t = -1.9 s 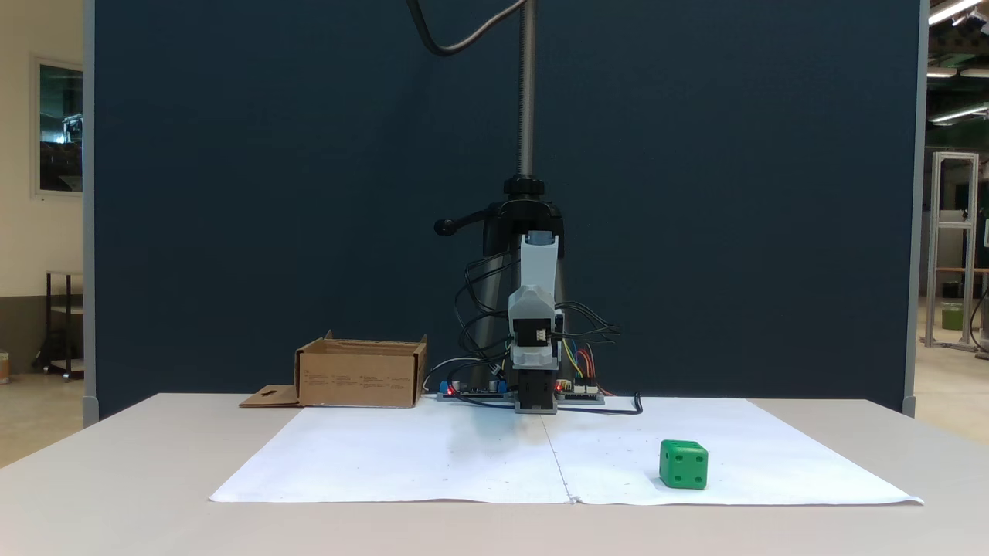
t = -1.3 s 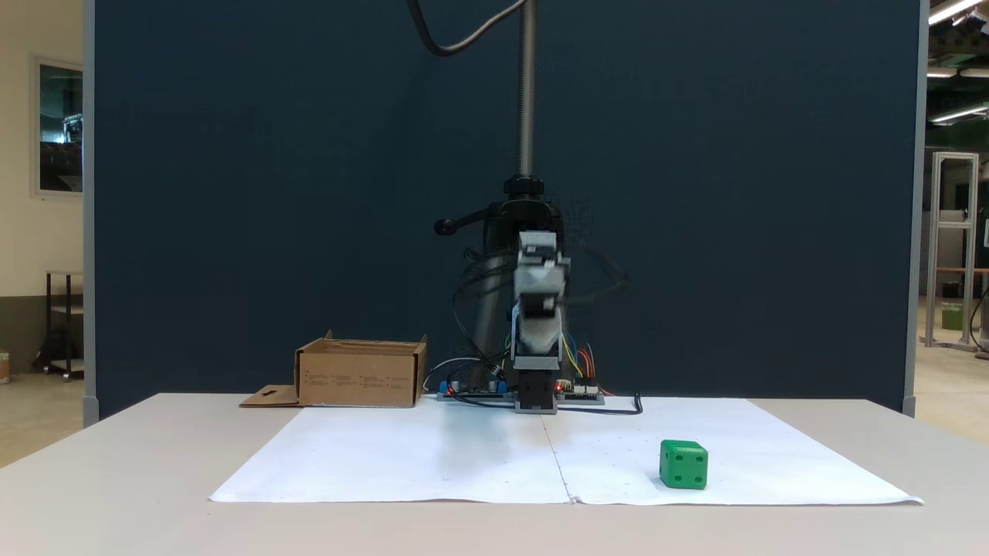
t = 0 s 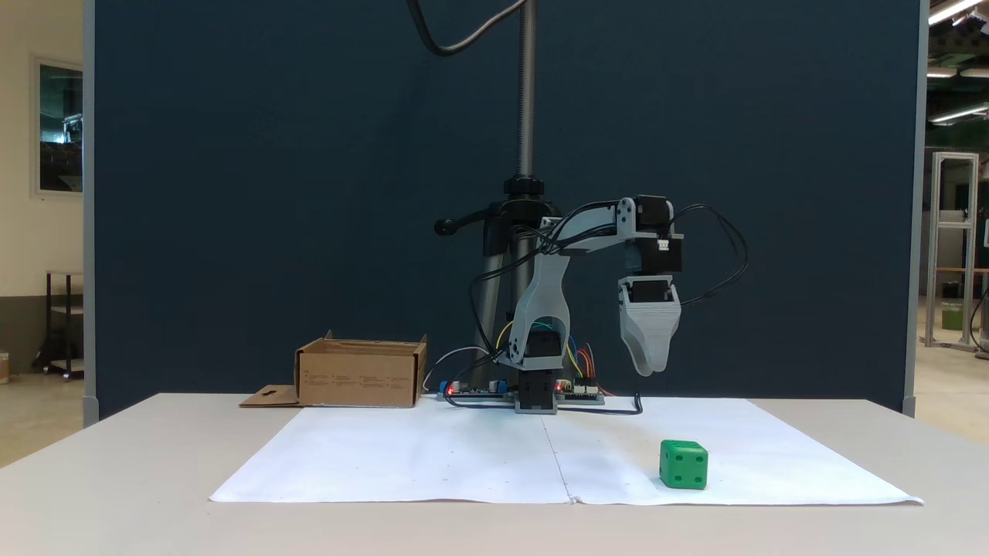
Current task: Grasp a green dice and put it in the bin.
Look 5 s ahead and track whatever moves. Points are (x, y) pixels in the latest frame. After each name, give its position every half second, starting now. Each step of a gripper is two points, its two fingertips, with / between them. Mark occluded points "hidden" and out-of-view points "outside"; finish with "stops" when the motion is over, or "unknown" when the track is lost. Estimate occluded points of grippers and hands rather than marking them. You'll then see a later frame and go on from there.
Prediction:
green dice: (683, 465) (683, 465) (683, 465) (683, 465) (683, 465) (683, 465) (683, 465) (682, 465) (648, 439) (503, 333) (408, 290)
gripper: (749, 331)/(697, 356) (766, 370)/(708, 392) (785, 406)/(724, 425) (805, 407)/(744, 430) (811, 431)/(749, 452) (809, 447)/(746, 466) (803, 455)/(740, 473) (782, 466)/(743, 477) (748, 459)/(717, 468) (445, 270)/(442, 291) (302, 224)/(316, 243)

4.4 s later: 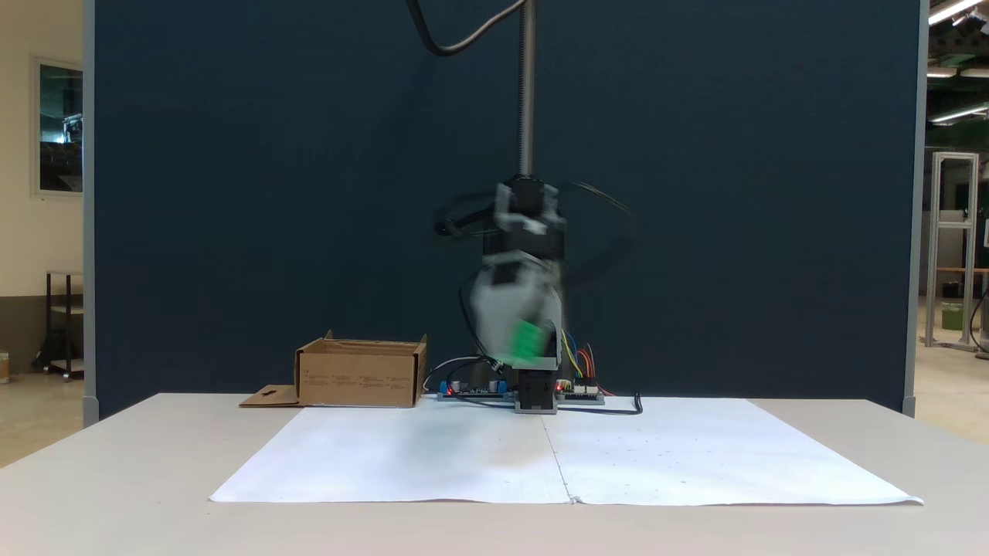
green dice: (522, 341) (427, 299) (369, 286) (380, 337) hidden hidden hidden hidden hidden hidden hidden
gripper: (507, 305)/(496, 324) (307, 218)/(321, 239) (313, 254)/(324, 269) (327, 321)/(335, 331) (315, 314)/(325, 332) (290, 209)/(295, 240) (300, 153)/(304, 201) (472, 190)/(474, 249) (548, 317)/(546, 367) (546, 309)/(546, 358) (544, 239)/(545, 282)

